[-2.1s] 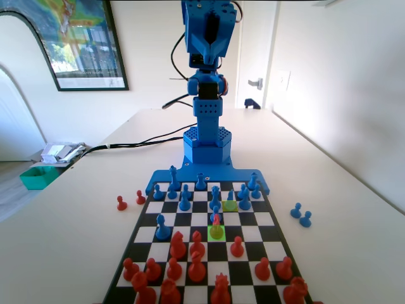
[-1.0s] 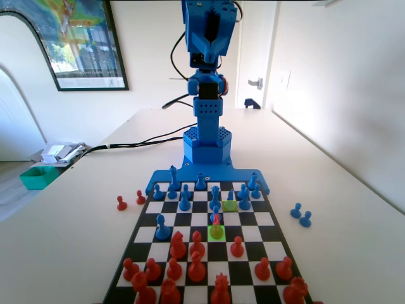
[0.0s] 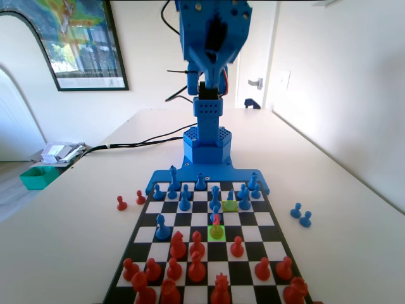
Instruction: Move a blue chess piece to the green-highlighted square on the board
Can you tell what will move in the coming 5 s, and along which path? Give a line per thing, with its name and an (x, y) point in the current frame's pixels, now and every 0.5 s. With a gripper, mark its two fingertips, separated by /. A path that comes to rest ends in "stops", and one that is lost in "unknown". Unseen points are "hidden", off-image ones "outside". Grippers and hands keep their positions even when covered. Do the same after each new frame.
gripper: (206, 114)/(206, 114) (204, 177)/(204, 177) (203, 214)/(206, 214) (205, 224)/(214, 223) (208, 235)/(217, 233) (210, 238)/(219, 236) (213, 237)/(221, 235) (210, 238)/(218, 237) (210, 243)/(218, 241) (212, 247)/(214, 246) (210, 244)/(212, 243)

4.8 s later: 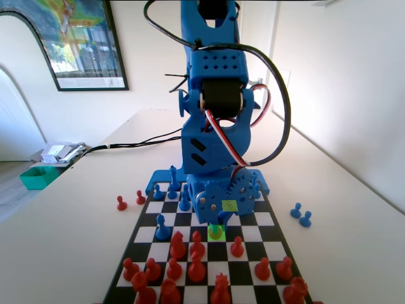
red chess knight: (216, 229) (208, 220) (189, 205) (159, 185) (130, 176) (129, 192) (129, 208) (129, 213) (132, 213) stops
gripper: (212, 246)/(214, 246) (208, 238)/(210, 237) (202, 234)/(204, 234) (151, 198)/(153, 198) (106, 185)/(108, 185) (117, 212)/(118, 212) (122, 219)/(124, 220) (126, 224)/(134, 225) (134, 211)/(142, 211) (130, 189)/(137, 189) (182, 202)/(187, 203)

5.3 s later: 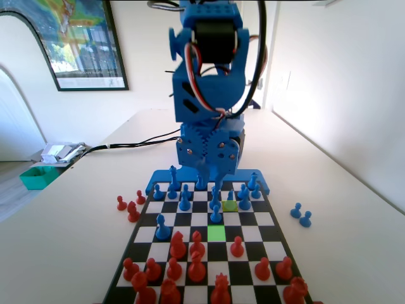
blue chess knight: (230, 201) (230, 201) (230, 201) (230, 201) (230, 201) (230, 201) (230, 201) (230, 201) (229, 201) (225, 212) (221, 218)
gripper: (207, 203)/(213, 204) (223, 207)/(229, 208) (228, 208)/(233, 210) (228, 209)/(234, 210) (226, 209)/(231, 210) (226, 211)/(231, 212) (226, 212)/(231, 213) (227, 212)/(228, 212) (224, 212)/(225, 212) (221, 223)/(223, 223) (212, 230)/(214, 231)

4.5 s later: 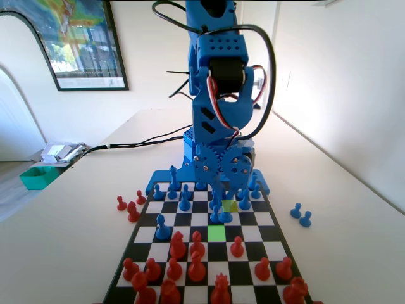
blue chess knight: (225, 212) (221, 218) (217, 224) (213, 229) stops
gripper: (221, 223)/(223, 223) (212, 230)/(214, 231) (208, 234)/(210, 234) (208, 239)/(210, 239) (208, 242)/(216, 244) (210, 238)/(223, 242) (209, 209)/(209, 209) (209, 133)/(209, 133) (207, 91)/(207, 91) (206, 96)/(206, 96) (202, 77)/(202, 77)

